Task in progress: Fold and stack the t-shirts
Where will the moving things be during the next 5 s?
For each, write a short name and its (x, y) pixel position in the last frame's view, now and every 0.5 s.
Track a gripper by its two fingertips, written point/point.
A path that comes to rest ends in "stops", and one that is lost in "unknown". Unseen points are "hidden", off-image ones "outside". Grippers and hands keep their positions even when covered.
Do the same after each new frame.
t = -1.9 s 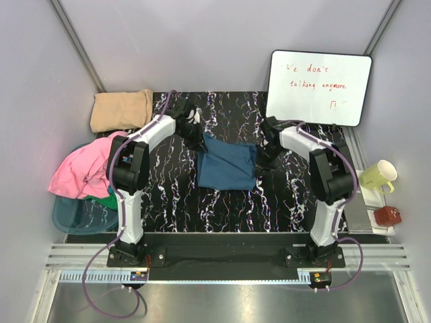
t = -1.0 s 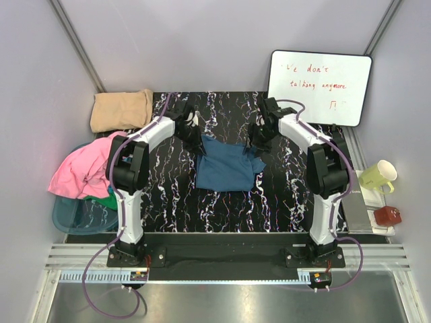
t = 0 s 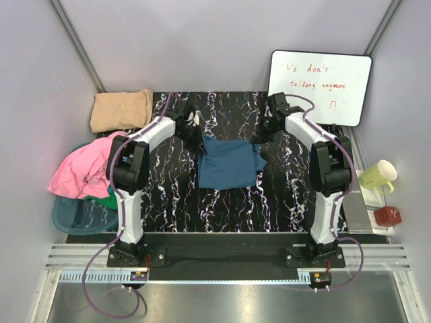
blue t-shirt: (229, 164) (231, 161) (232, 160) (232, 161) (232, 161) (232, 161) (232, 161) (232, 161) (229, 159) (232, 160) (219, 142)
robot's left gripper: (205, 154)/(206, 154) (194, 157)/(208, 154) (196, 136)/(201, 135) (219, 144)/(219, 144) (214, 148)/(214, 148) (205, 139)/(214, 133) (184, 165)/(203, 161) (181, 172)/(201, 170) (195, 173)/(213, 168) (222, 170)/(222, 170) (204, 149)/(205, 148)
robot's right gripper: (252, 142)/(252, 142) (254, 144)/(254, 144) (253, 121)/(264, 125) (235, 137)/(235, 137) (236, 149)/(236, 149) (238, 144)/(238, 144) (250, 135)/(251, 136) (248, 163)/(248, 163) (244, 164)/(244, 164) (243, 163)/(243, 163) (237, 153)/(247, 154)

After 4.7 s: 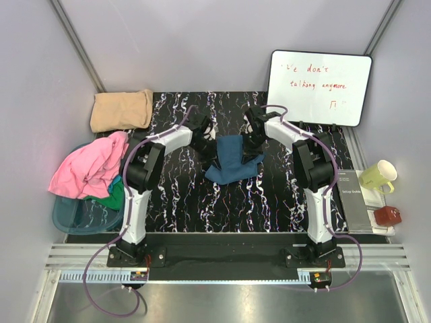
blue t-shirt: (233, 160) (213, 134) (210, 130) (208, 129) (207, 129) (207, 129) (207, 129) (208, 129) (208, 129) (215, 132) (230, 137)
folded tan t-shirt: (122, 111) (122, 111) (122, 111) (122, 111) (122, 111) (122, 111) (122, 111) (126, 113) (137, 120) (151, 131) (168, 144)
robot's left gripper: (219, 169)/(219, 169) (199, 140)/(199, 139) (181, 136)/(199, 132) (154, 100)/(176, 97) (135, 125)/(156, 124) (128, 132)/(149, 131) (138, 128)/(141, 128) (141, 130)/(141, 130) (151, 133)/(151, 133) (185, 144)/(185, 144) (197, 164)/(197, 164)
robot's right gripper: (243, 163)/(243, 163) (237, 144)/(252, 145) (244, 151)/(260, 151) (232, 133)/(247, 134) (235, 148)/(251, 148) (235, 150)/(251, 150) (235, 150)/(251, 150) (235, 150)/(251, 150) (234, 150)/(250, 151) (231, 141)/(249, 142) (232, 143)/(251, 144)

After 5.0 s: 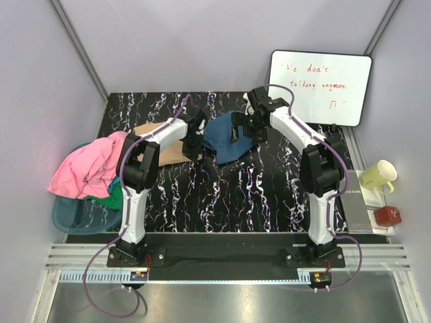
blue t-shirt: (229, 137) (238, 140) (244, 142) (244, 142) (245, 142) (247, 147) (247, 164) (248, 164) (251, 159) (263, 157) (269, 157)
folded tan t-shirt: (167, 143) (175, 157) (181, 167) stops
robot's left gripper: (196, 162)/(196, 162) (205, 184)/(205, 184) (195, 177)/(217, 179) (218, 147)/(239, 148) (218, 159)/(238, 159) (218, 165)/(238, 164) (214, 183)/(234, 180) (215, 184)/(235, 180) (217, 178)/(236, 174) (225, 173)/(243, 167) (239, 167)/(254, 156)
robot's right gripper: (232, 143)/(251, 144) (233, 145)/(252, 146) (239, 144)/(258, 145) (251, 139)/(267, 141) (257, 132)/(257, 132) (260, 152)/(260, 152) (244, 170)/(244, 170) (244, 156)/(244, 156) (241, 148)/(241, 148) (265, 149)/(265, 149) (265, 150)/(265, 150)

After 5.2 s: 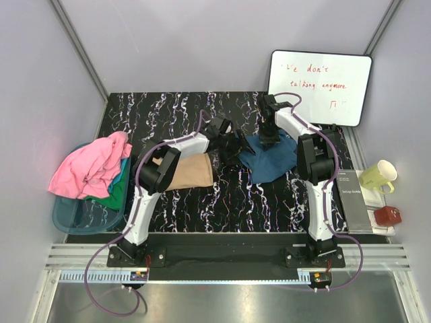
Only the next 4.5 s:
blue t-shirt: (269, 157) (271, 155) (251, 147) (222, 149) (194, 152) (189, 155) (186, 143) (178, 154) (173, 160) (170, 164)
folded tan t-shirt: (178, 166) (178, 166) (178, 166) (178, 166) (175, 168) (170, 169) stops
robot's left gripper: (243, 163)/(254, 154) (251, 155)/(251, 154) (233, 143)/(234, 143) (206, 145)/(207, 145) (176, 149)/(177, 148) (173, 152)/(173, 152) (175, 126)/(175, 126) (160, 162)/(160, 162) (145, 166)/(155, 161) (132, 150)/(153, 143)
robot's right gripper: (265, 150)/(265, 150) (261, 150)/(269, 150) (256, 137)/(276, 137) (256, 137)/(276, 137) (255, 138)/(275, 138) (254, 139)/(274, 139) (254, 144)/(274, 145) stops

